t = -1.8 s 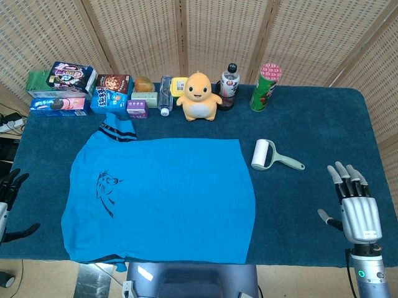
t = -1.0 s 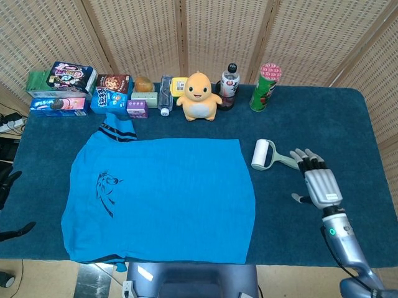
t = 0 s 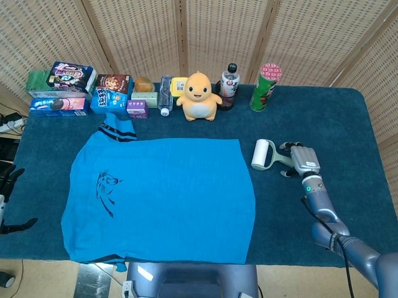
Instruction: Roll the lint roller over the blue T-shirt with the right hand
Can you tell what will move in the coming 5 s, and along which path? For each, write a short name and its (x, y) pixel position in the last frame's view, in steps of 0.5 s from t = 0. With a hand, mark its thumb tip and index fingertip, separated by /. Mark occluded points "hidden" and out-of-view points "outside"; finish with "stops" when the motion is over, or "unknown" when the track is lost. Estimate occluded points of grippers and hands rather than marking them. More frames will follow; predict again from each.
green lint roller: (274, 156) (274, 156) (276, 152) (270, 151) (253, 160) (236, 172) (227, 180) (227, 186) (233, 187) (230, 188) (216, 194)
left robot hand: (37, 219)/(24, 169) (39, 219)/(27, 169) (39, 219)/(27, 170) (40, 220)/(28, 171) (41, 221)/(30, 172) (42, 223)/(32, 173) (44, 224)/(36, 175) stops
right robot hand: (282, 173)/(280, 147) (280, 166)/(280, 151) (283, 165)/(282, 151) (278, 163)/(276, 150) (263, 168)/(258, 155) (246, 177)/(238, 164) (234, 183)/(227, 171) (233, 185)/(225, 174) (240, 185)/(233, 173) (236, 187)/(229, 176) (222, 193)/(215, 182)

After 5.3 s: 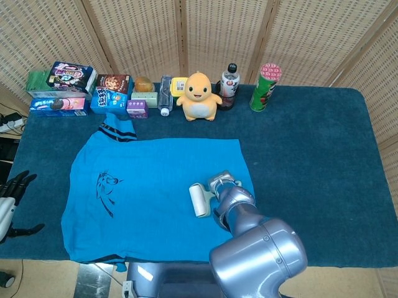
green lint roller: (211, 196) (244, 180) (249, 174) (228, 180) (202, 187) (198, 188) (218, 181) (252, 166) (249, 161) (253, 166) (255, 168)
left robot hand: (44, 225)/(36, 175) (45, 226)/(37, 176) (44, 226)/(37, 176) (45, 226)/(38, 176) (44, 225)/(37, 176) (45, 227)/(39, 177) (47, 228)/(42, 178) (49, 229)/(44, 179) stops
right robot hand: (217, 195)/(210, 183) (247, 178)/(242, 168) (252, 173)/(246, 162) (234, 180)/(227, 166) (208, 186)/(201, 173) (203, 187)/(196, 174) (222, 181)/(216, 168) (251, 166)/(246, 153) (253, 164)/(247, 149) (259, 175)/(252, 154) (269, 175)/(257, 141)

